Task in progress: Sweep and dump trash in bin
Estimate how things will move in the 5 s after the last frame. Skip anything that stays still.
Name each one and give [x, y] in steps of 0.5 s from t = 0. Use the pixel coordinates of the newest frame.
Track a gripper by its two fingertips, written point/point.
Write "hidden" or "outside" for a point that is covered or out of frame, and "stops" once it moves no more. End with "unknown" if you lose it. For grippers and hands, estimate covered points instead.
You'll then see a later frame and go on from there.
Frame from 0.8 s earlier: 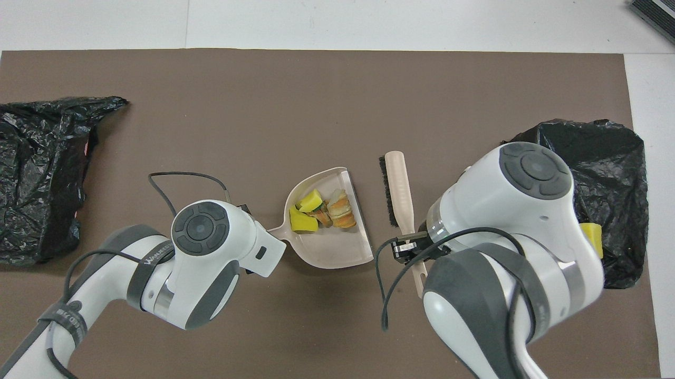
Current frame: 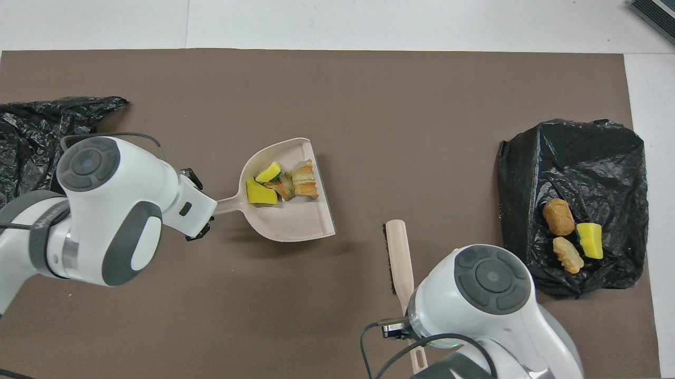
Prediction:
beige dustpan: [283, 193] [208, 163] [129, 148] [63, 160] [19, 168] [8, 171] hidden hidden hidden [32, 152] [96, 136]
beige hand brush: [404, 291] [363, 303] [343, 313] [339, 307] [337, 303] stops
yellow and green sponge piece: [269, 172] [194, 140] [114, 126] [47, 136] [10, 142] hidden hidden [16, 138] [13, 138] hidden [13, 138]
yellow sponge piece: [260, 193] [187, 164] [110, 153] [42, 165] [4, 172] hidden hidden hidden [3, 154] hidden [3, 154]
striped bread piece: [304, 180] [233, 148] [156, 132] [86, 146] [28, 155] [15, 160] [31, 167] [33, 167] [33, 167] hidden [33, 167]
small brown food piece: [283, 187] [209, 158] [131, 144] [59, 156] [18, 163] hidden hidden [7, 167] [6, 168] hidden [6, 168]
robot's left gripper: [207, 215]/[205, 201] [123, 191]/[121, 176] [41, 184]/[37, 169] outside outside outside outside outside outside outside [16, 182]/[5, 169]
robot's right gripper: [418, 331]/[405, 333] [371, 337]/[359, 338] [352, 343]/[340, 344] [345, 340]/[333, 341] [346, 328]/[334, 329] [347, 320]/[318, 322] [363, 277]/[322, 281] [397, 217]/[354, 220] [479, 181]/[430, 184] [568, 182]/[512, 177] [628, 192]/[568, 184]

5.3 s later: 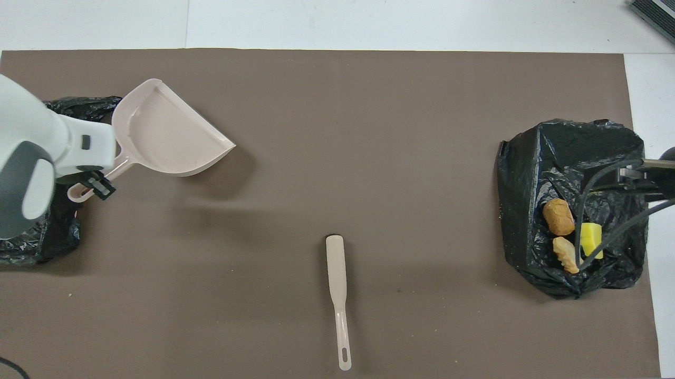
beige dustpan: [160, 135] [256, 140] [313, 147] [325, 149] stops
robot's left gripper: [106, 184]/[94, 174] [221, 192]/[208, 185] [302, 203]/[288, 200] [329, 200]/[316, 199] [326, 181]/[291, 182] [246, 148]/[201, 152] [149, 140]/[101, 137] [80, 144]/[28, 139] [81, 162]/[26, 159] [73, 188]/[16, 184] [76, 191]/[18, 185]
robot's right gripper: [645, 194]/[585, 187] outside/[621, 184] outside/[627, 189] outside/[617, 190] stops

